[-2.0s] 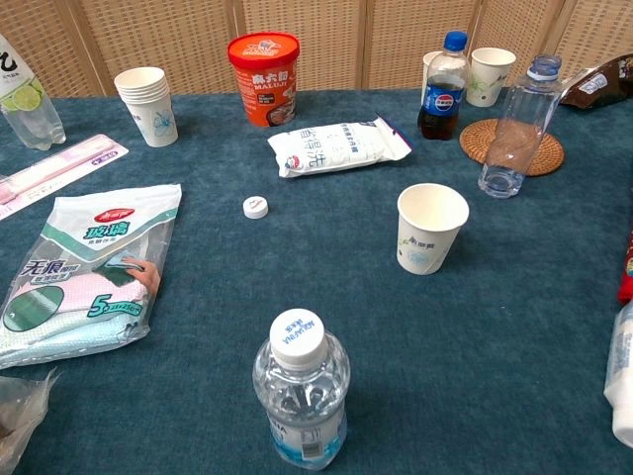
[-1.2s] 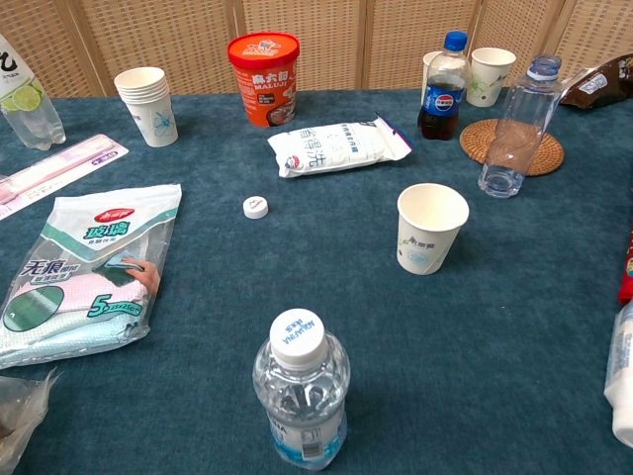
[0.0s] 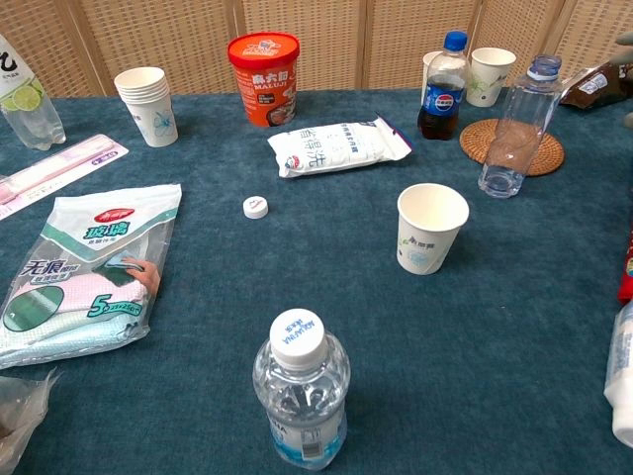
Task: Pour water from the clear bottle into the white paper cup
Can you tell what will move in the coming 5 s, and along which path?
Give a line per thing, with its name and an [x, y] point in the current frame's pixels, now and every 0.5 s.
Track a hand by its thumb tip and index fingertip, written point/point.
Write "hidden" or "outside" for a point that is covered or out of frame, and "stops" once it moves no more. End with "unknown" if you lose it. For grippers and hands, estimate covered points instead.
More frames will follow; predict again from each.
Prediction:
clear uncapped plastic bottle: [520, 128] [520, 128] [520, 128] [520, 128] [520, 129] [534, 128] [539, 103] [536, 76] [529, 61] [526, 63] [529, 73]
five-fingered robot hand: [625, 121]/[616, 41] [587, 123]/[580, 57] [555, 129]/[549, 73] [515, 130]/[512, 79] [495, 134]/[494, 95] [498, 132]/[501, 118] [498, 114]/[504, 94] [492, 100]/[498, 66] [482, 88]/[489, 47] [480, 95]/[486, 51] [489, 111]/[490, 62]

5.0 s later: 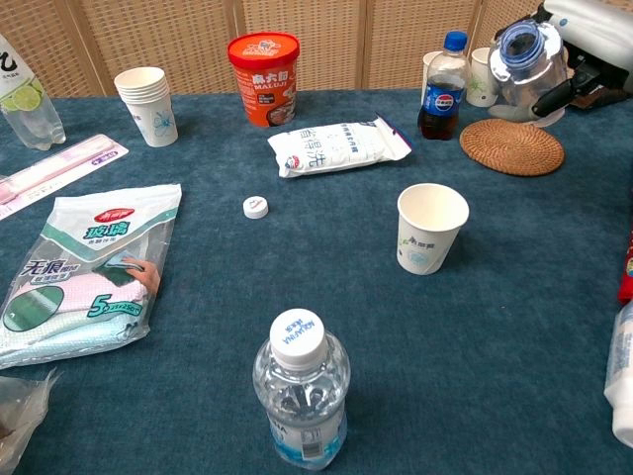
clear uncapped plastic bottle: [529, 73] [523, 91] [516, 115] [500, 131] [490, 133] [481, 136] [476, 135] [475, 131] [476, 132] [480, 130] [484, 130]
five-fingered robot hand: [489, 111]/[490, 62] [491, 131]/[482, 81] [490, 146]/[474, 97] [476, 161]/[459, 112] [470, 162]/[450, 113] [466, 165]/[443, 119] [463, 163]/[438, 119] [462, 160]/[437, 116] [464, 160]/[438, 116] [468, 157]/[441, 113] [470, 157]/[445, 113]

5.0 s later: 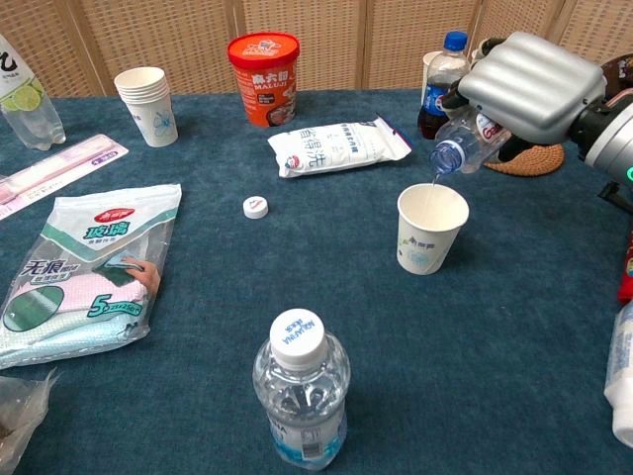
clear uncapped plastic bottle: [484, 130] [488, 137] [507, 125] [528, 108] [527, 109] [505, 121] [495, 129] [499, 134] [501, 140] [506, 143] [510, 144]
five-fingered robot hand: [470, 157]/[445, 113] [466, 169]/[446, 118] [473, 166]/[473, 107] [485, 142]/[490, 102] [481, 135]/[492, 106] [460, 142]/[471, 117] [453, 149]/[463, 124] [457, 150]/[463, 127] [461, 152]/[458, 130] [468, 147]/[459, 114] [488, 143]/[476, 116]

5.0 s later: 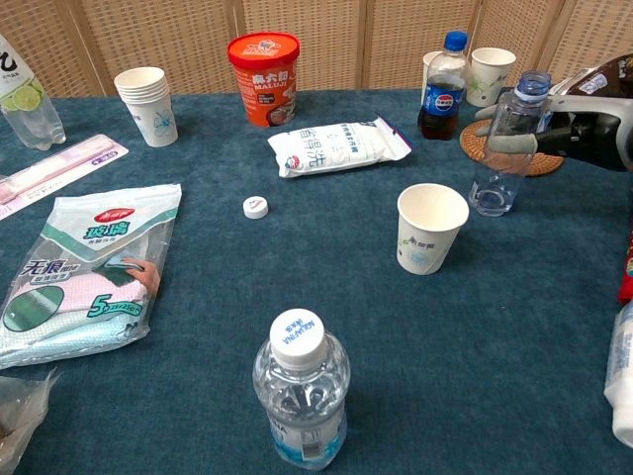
five-fingered robot hand: [488, 143]/[476, 116] [487, 133]/[473, 112] [479, 118]/[468, 106] [483, 116]/[474, 105] [486, 112]/[476, 101] [487, 88]/[476, 79] [489, 64]/[478, 49] [500, 40]/[491, 17] [539, 41]/[535, 2] [595, 47]/[605, 0] outside

